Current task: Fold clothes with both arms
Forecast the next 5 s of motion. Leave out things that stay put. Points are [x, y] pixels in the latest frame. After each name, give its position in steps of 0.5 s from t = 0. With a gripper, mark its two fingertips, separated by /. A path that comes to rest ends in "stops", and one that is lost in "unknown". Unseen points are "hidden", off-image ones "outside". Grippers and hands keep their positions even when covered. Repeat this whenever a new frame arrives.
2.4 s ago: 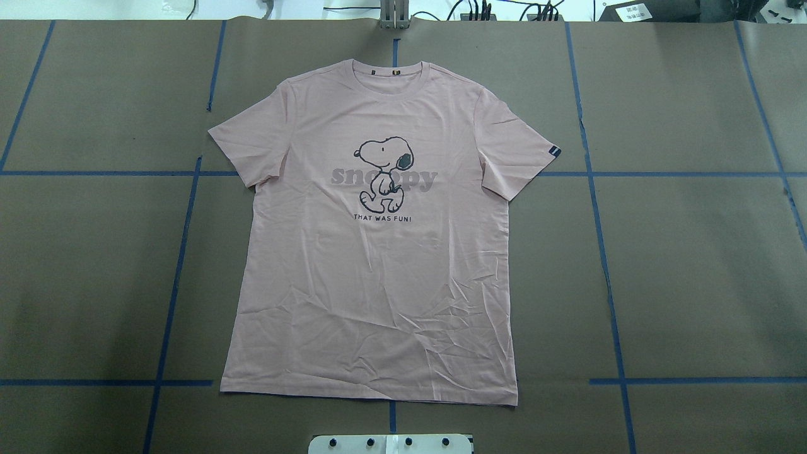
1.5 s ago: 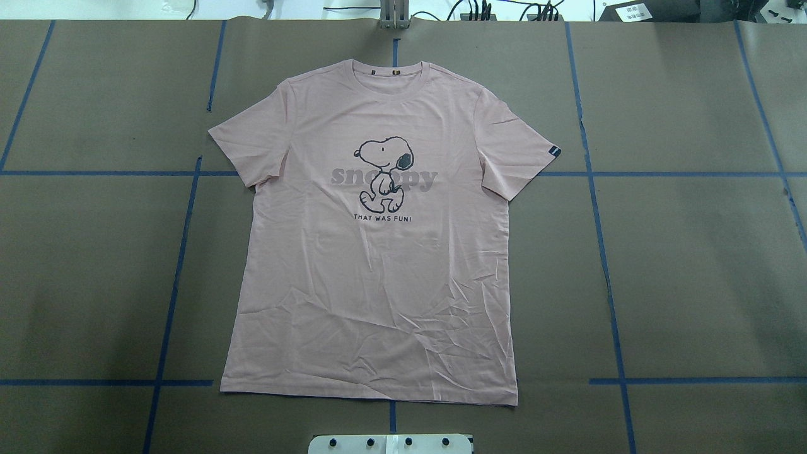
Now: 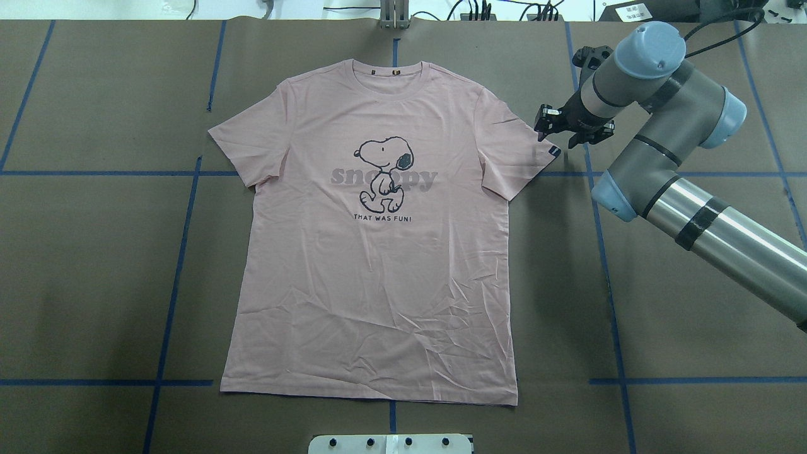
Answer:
robot's left gripper: outside outside outside outside outside outside outside [90, 128]/[130, 123] [176, 125]/[216, 125] [198, 131]/[230, 132] [205, 133]/[226, 134]
robot's right gripper: [540, 138]/[569, 145] [543, 144]/[566, 149] [553, 147]/[554, 147] [517, 134]/[518, 135] [468, 136]/[469, 136] [451, 127]/[472, 133] [465, 108]/[506, 122] [543, 109]/[584, 125] [574, 124]/[615, 141] stops

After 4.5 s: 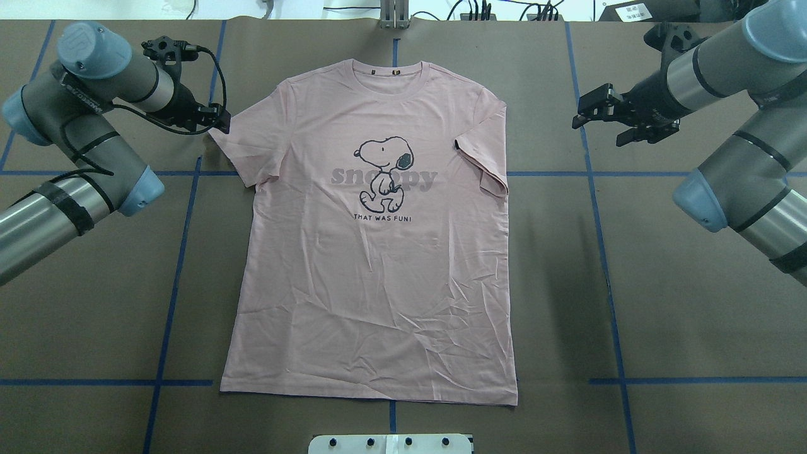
robot's left gripper: [197, 131]/[230, 132] [205, 133]/[227, 134] [230, 125]/[230, 125] [289, 125]/[289, 125] [310, 121]/[311, 121] [309, 115]/[318, 113] [303, 114]/[329, 108] [289, 137]/[316, 131] [282, 143]/[308, 137] [275, 144]/[302, 138] [270, 140]/[297, 133]
robot's right gripper: [575, 125]/[615, 141] [574, 125]/[615, 141] [574, 124]/[615, 140] [574, 125]/[614, 141] [573, 126]/[613, 142] [569, 125]/[610, 141] [561, 125]/[602, 141] [563, 153]/[604, 170] [553, 240]/[595, 261] [524, 292]/[568, 313] [496, 313]/[541, 332]

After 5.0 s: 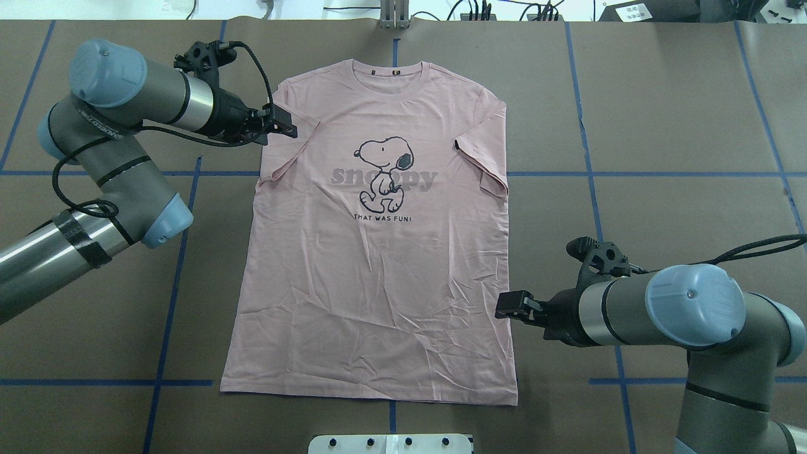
robot's left gripper: [270, 140]/[297, 133] [269, 136]/[297, 129] [267, 136]/[296, 128] [265, 136]/[295, 128] [262, 139]/[292, 129] [260, 139]/[291, 130] [256, 143]/[286, 131] [222, 249]/[253, 233] [219, 355]/[252, 338] [218, 389]/[249, 374] [217, 394]/[247, 380]
robot's right gripper: [496, 313]/[540, 332] [499, 310]/[543, 330] [496, 332]/[537, 360] [489, 372]/[527, 404] [492, 386]/[526, 414] [502, 396]/[510, 403] [508, 390]/[509, 390] stops

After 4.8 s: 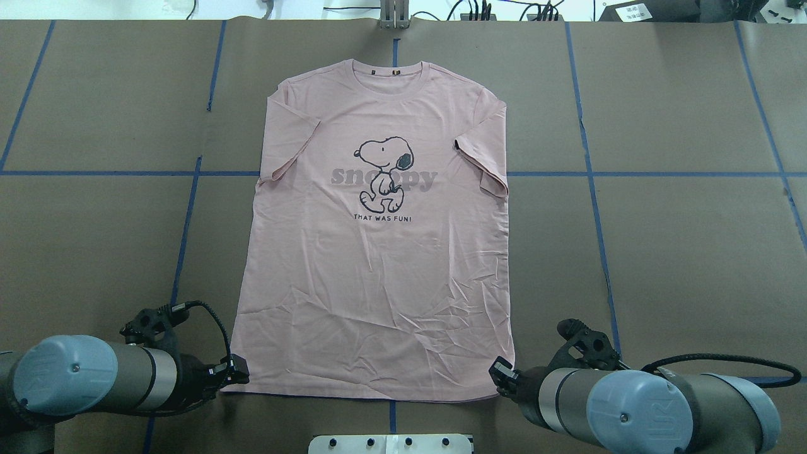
pink Snoopy T-shirt: [378, 237] [378, 237] [378, 237] [379, 238] [382, 242] [384, 247] [386, 241] [385, 213] [385, 199] [385, 193] [385, 192]
robot's left gripper: [217, 394]/[248, 379] [216, 393]/[244, 381] [217, 394]/[240, 383] [230, 389]/[232, 389] [236, 399]/[236, 399] [232, 452]/[233, 451] [254, 330]/[255, 330] [255, 208]/[256, 207] [246, 155]/[247, 154] [249, 143]/[250, 143] [251, 142]/[252, 142]
robot's right gripper: [502, 387]/[503, 387] [504, 387]/[505, 387] [506, 387]/[506, 387] [506, 386]/[507, 387] [528, 391]/[529, 391] [569, 400]/[570, 401] [514, 277]/[515, 278] [499, 173]/[500, 174] [494, 115]/[495, 115] stops

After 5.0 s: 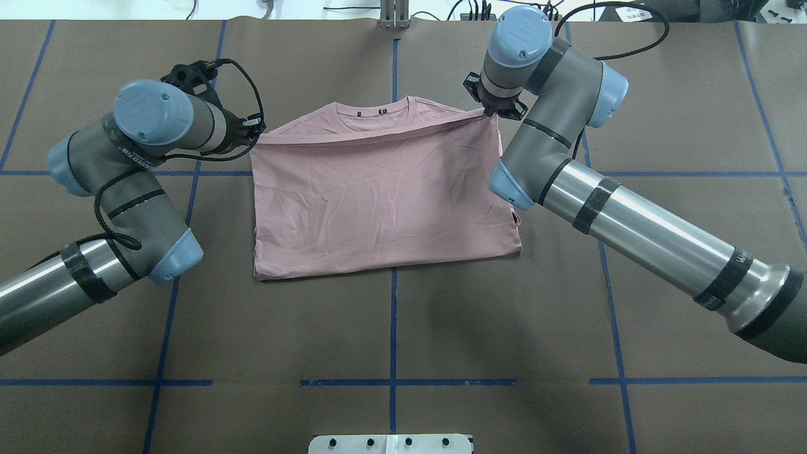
pink Snoopy T-shirt: [385, 192] [385, 192] [385, 192] [385, 192] [385, 192] [385, 192] [385, 192] [389, 196] [411, 222] [435, 269] [457, 313]
robot's left gripper: [251, 142]/[252, 142] [251, 141]/[257, 138] [250, 140]/[259, 136] [249, 139]/[258, 135] [250, 140]/[259, 136] [249, 140]/[258, 136] [248, 140]/[258, 136] [248, 140]/[257, 136] [249, 140]/[258, 136] [264, 149]/[275, 143] [279, 211]/[293, 202]
robot's right gripper: [489, 111]/[490, 112] [481, 107]/[492, 114] [473, 105]/[495, 120] [494, 170]/[522, 189] [502, 219]/[530, 239] [502, 232]/[529, 250] [511, 241]/[523, 249] [515, 244]/[516, 245] [540, 306]/[541, 307] [539, 435]/[540, 436] [526, 428]/[557, 444]

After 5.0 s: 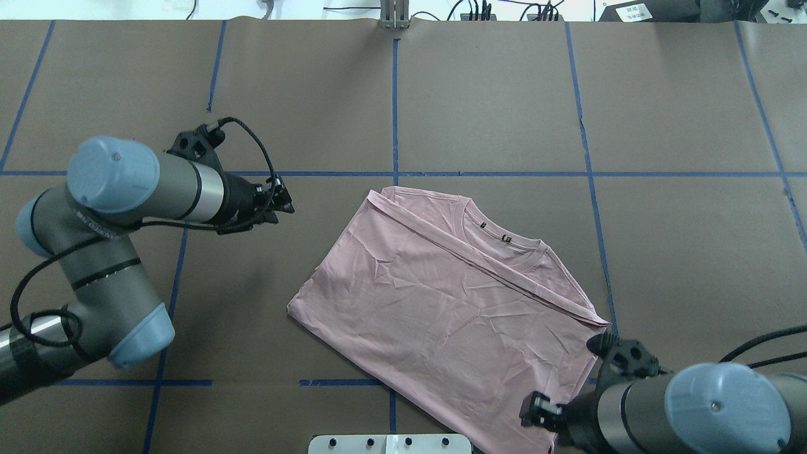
pink Snoopy T-shirt: [458, 315] [458, 315] [458, 315] [458, 315] [456, 314] [444, 301] [417, 273] [395, 244] [385, 228] stops
robot's left gripper: [280, 217]/[293, 208] [289, 305]/[309, 292] [291, 323]/[313, 309] [294, 321]/[309, 311] [298, 309]/[299, 308] [289, 274]/[289, 274] [291, 174]/[291, 174] [306, 114]/[306, 114] [294, 98]/[300, 94] [275, 117]/[287, 109] [275, 118]/[288, 109]
robot's right gripper: [526, 421]/[558, 437] [533, 315]/[579, 348] [524, 287]/[568, 318] [525, 283]/[569, 315] [527, 283]/[570, 315] [526, 282]/[569, 314] [524, 278]/[567, 310] [522, 272]/[565, 305] [511, 266]/[553, 298] [467, 272]/[506, 304] [440, 296]/[474, 326]

